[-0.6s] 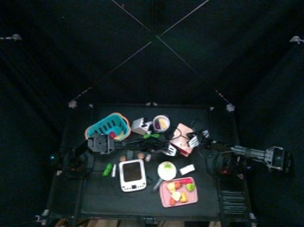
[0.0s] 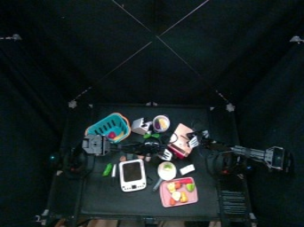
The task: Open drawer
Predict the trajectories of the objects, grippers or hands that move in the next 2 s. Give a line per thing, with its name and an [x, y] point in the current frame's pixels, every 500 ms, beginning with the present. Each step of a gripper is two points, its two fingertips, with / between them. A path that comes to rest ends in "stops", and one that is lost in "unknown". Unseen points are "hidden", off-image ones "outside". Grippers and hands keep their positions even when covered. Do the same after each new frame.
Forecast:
wooden drawer with red front: [181, 146] [177, 150] [173, 155] stops
left gripper: [173, 158]/[175, 155] [169, 162]/[171, 159] [165, 166]/[166, 164] stops

